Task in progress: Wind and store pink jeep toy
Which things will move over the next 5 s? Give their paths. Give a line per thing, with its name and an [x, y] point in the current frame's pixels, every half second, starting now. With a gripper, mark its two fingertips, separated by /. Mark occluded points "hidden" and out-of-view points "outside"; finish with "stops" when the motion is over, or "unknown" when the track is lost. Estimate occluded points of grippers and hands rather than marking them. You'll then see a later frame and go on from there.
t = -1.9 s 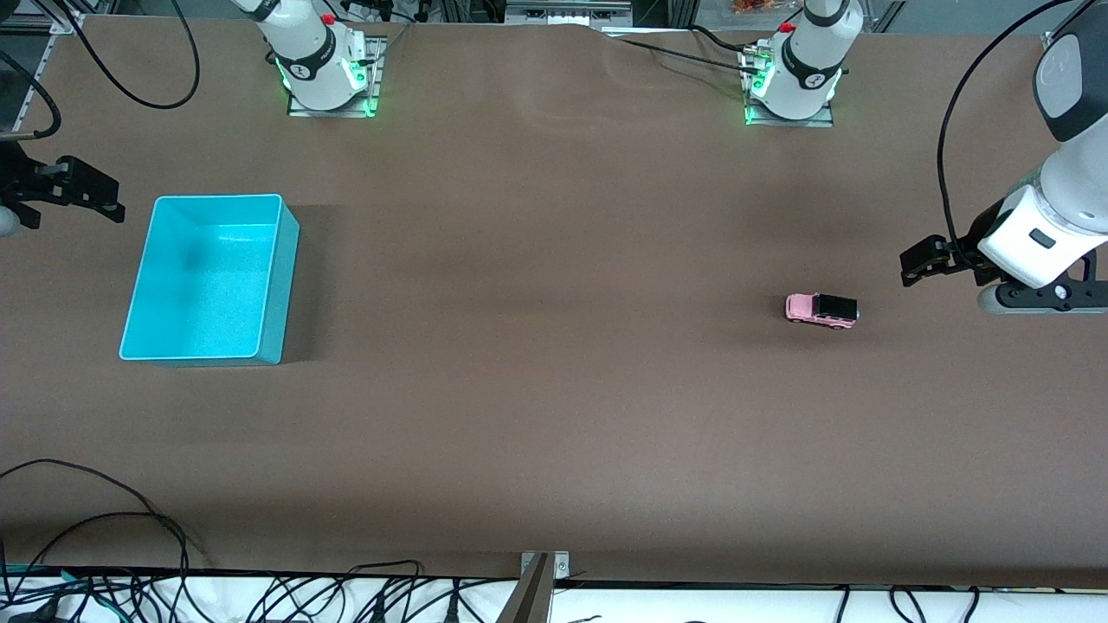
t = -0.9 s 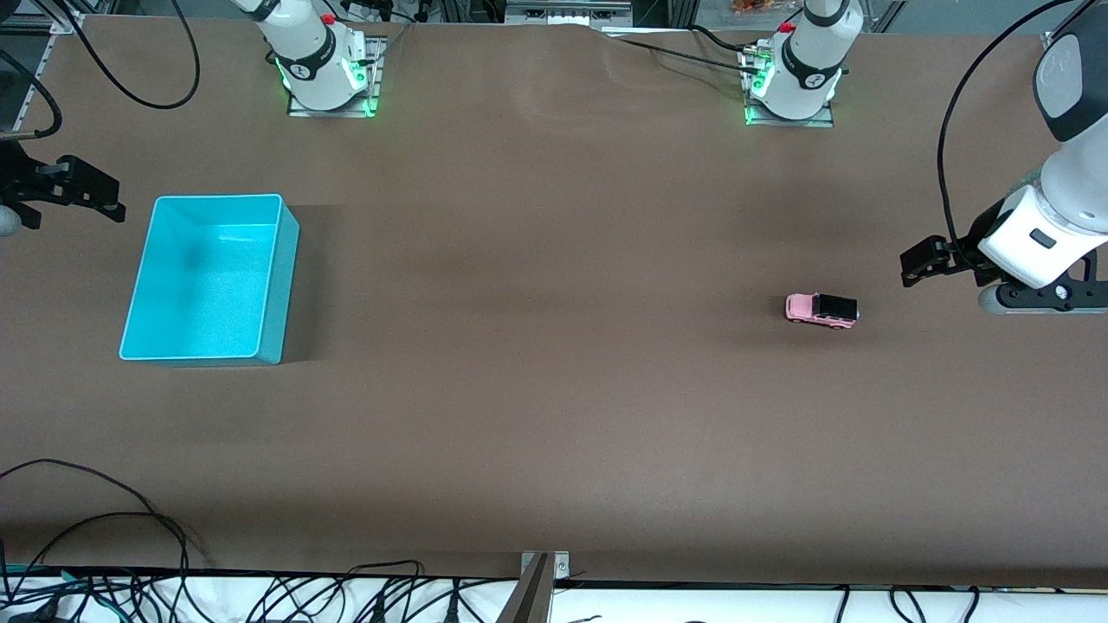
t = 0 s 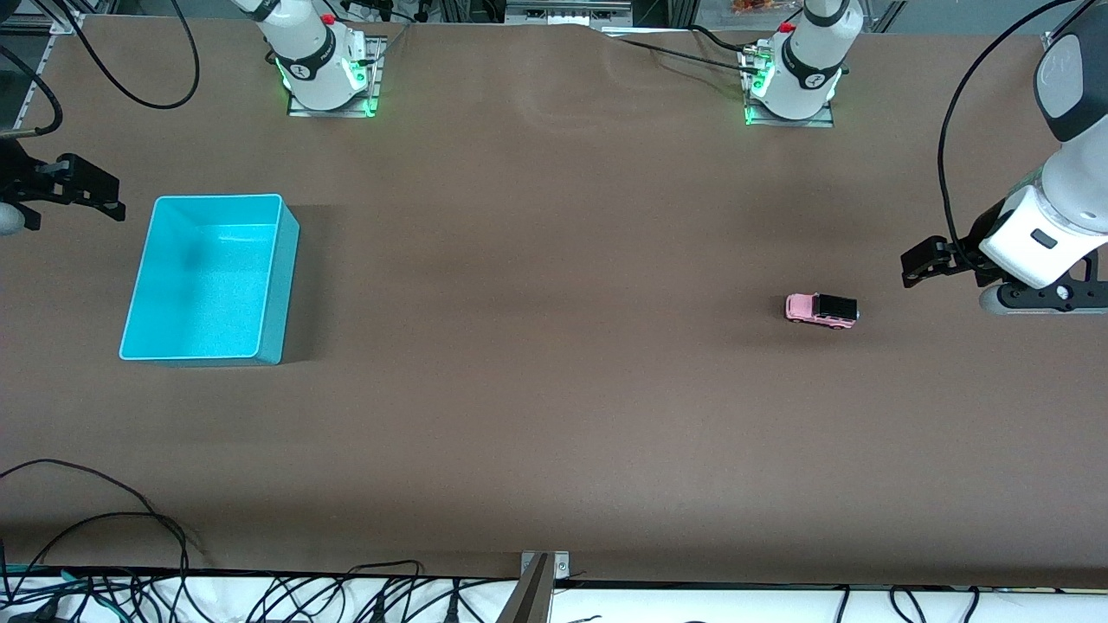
pink toy jeep with black roof: [822, 310] [822, 310] [822, 310] [822, 310] [822, 310] [822, 310] [822, 310] [821, 314] [815, 322] [783, 324] [756, 324]
robot's left gripper: [908, 280]/[975, 279] [907, 287]/[971, 278] [894, 313]/[941, 277] [885, 333]/[902, 282] [861, 329]/[866, 281] [845, 328]/[845, 283] [838, 334]/[834, 292] [830, 325]/[829, 302] [830, 332]/[827, 309] [785, 333]/[780, 310] [763, 333]/[759, 310]

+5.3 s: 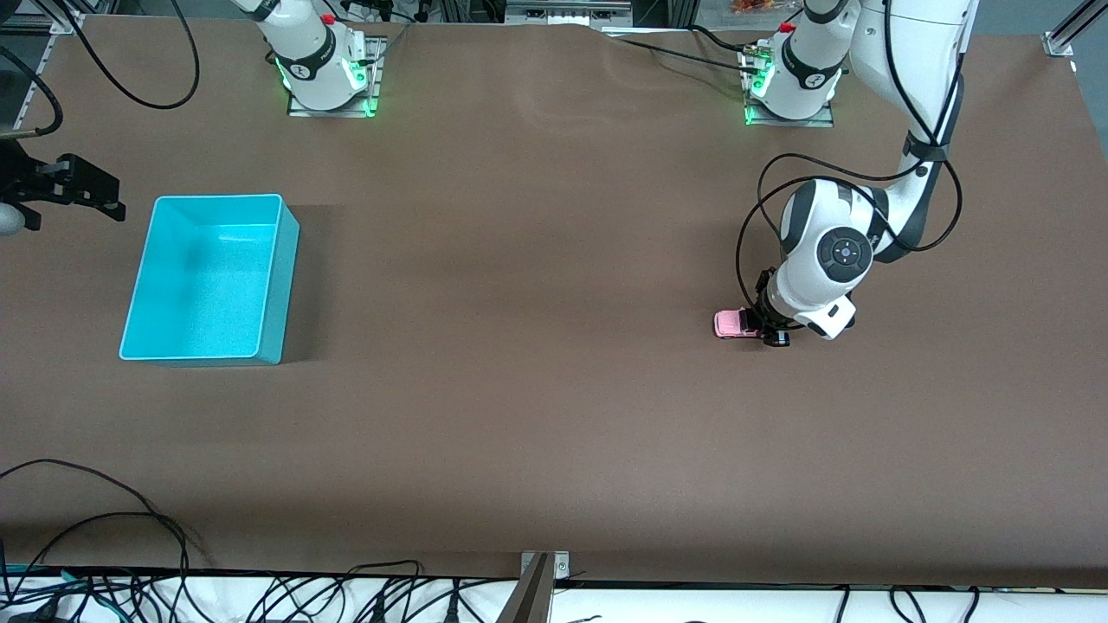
pink toy jeep with black roof: [750, 324] [758, 324] [810, 329] [847, 331] [837, 332] [786, 329] [711, 326] [612, 320] [498, 313] [394, 306] [333, 302]
robot's left gripper: [758, 333]/[755, 310] [769, 334]/[766, 312] [822, 340]/[818, 317] [863, 343]/[859, 320] [863, 351]/[860, 320] [886, 367]/[884, 319] [911, 375]/[921, 325] [934, 364]/[975, 328] [962, 349]/[1024, 332] [974, 331]/[1045, 326] [960, 312]/[1033, 310]

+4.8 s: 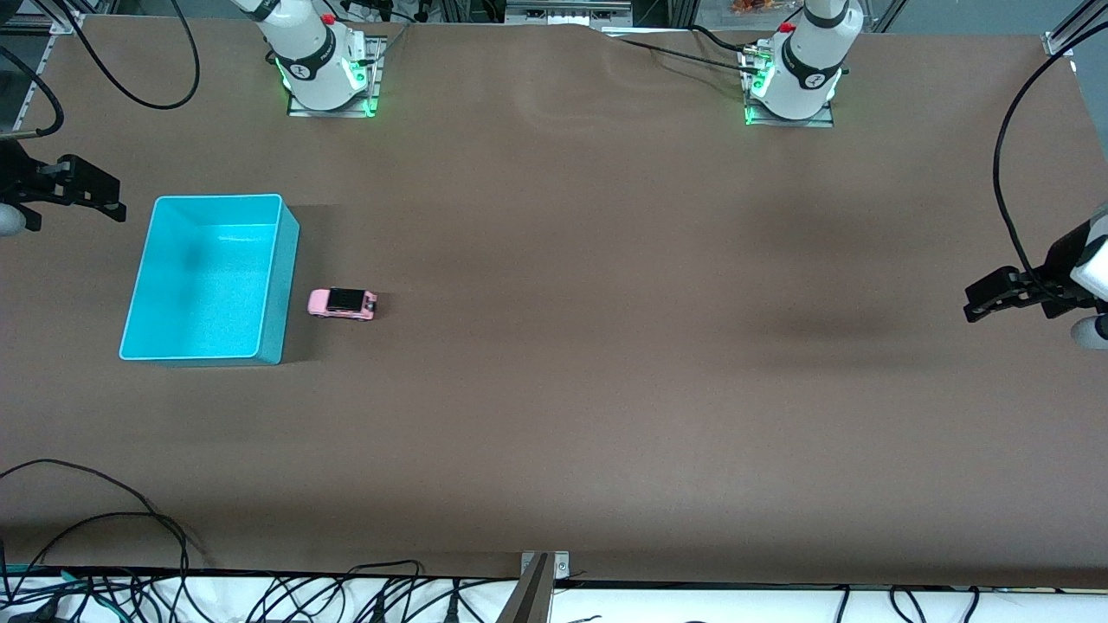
pink toy jeep with black roof: [343, 303] [319, 301] stops
robot's right gripper: [43, 223]/[120, 215] [60, 228]/[136, 218] [60, 228]/[136, 219] [60, 228]/[136, 219] [60, 228]/[135, 219] [60, 229]/[135, 219] [62, 230]/[137, 221] [62, 230]/[137, 221] [65, 231]/[139, 221] [82, 237]/[151, 227] [112, 262]/[177, 252]

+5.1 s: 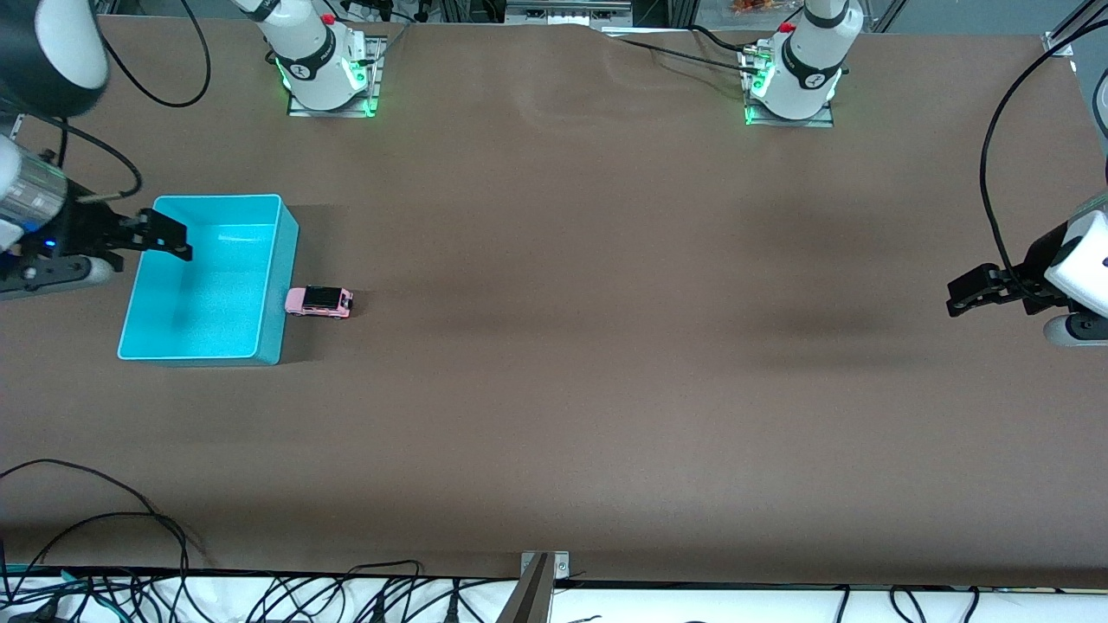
robot's right gripper: [128, 266]/[190, 256] [200, 281]/[256, 272] [209, 277]/[263, 269] [196, 278]/[249, 273] [250, 279]/[298, 283] [286, 276]/[324, 296] [302, 279]/[325, 313] [321, 279]/[325, 321] [326, 275]/[329, 315] [318, 279]/[320, 316] [311, 302]/[312, 325]

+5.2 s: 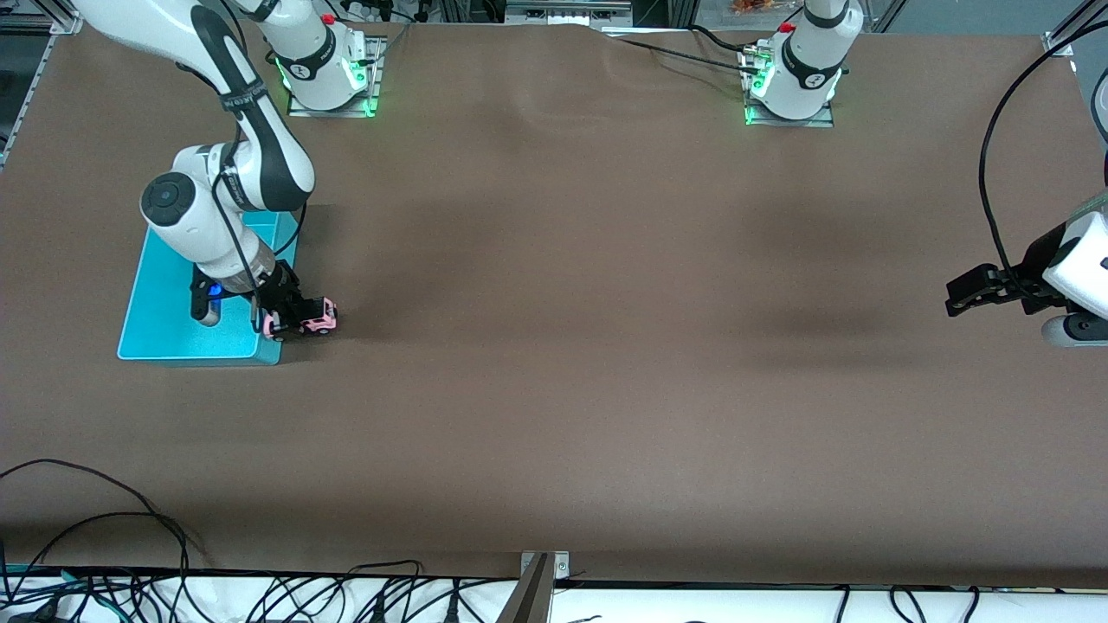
pink toy jeep with black roof: [299, 318] [289, 316] [261, 296] [223, 269] [215, 257] stops
robot's left gripper: [952, 308]/[1022, 307] [953, 308]/[1023, 307] [953, 308]/[1023, 307] [953, 308]/[1023, 307] [954, 310]/[1025, 309] [943, 329]/[1012, 328] [943, 331]/[1010, 330] [945, 331]/[1012, 330] [942, 328]/[1011, 327] [960, 317]/[1032, 316] [969, 302]/[1043, 302]
robot's right gripper: [301, 310]/[302, 332] [293, 308]/[302, 328] [256, 285]/[275, 300] [209, 260]/[233, 266] [205, 244]/[229, 248] [193, 253]/[217, 258] [205, 253]/[228, 257] [205, 251]/[228, 256] [190, 248]/[231, 257] [164, 243]/[208, 252] [126, 231]/[175, 240]

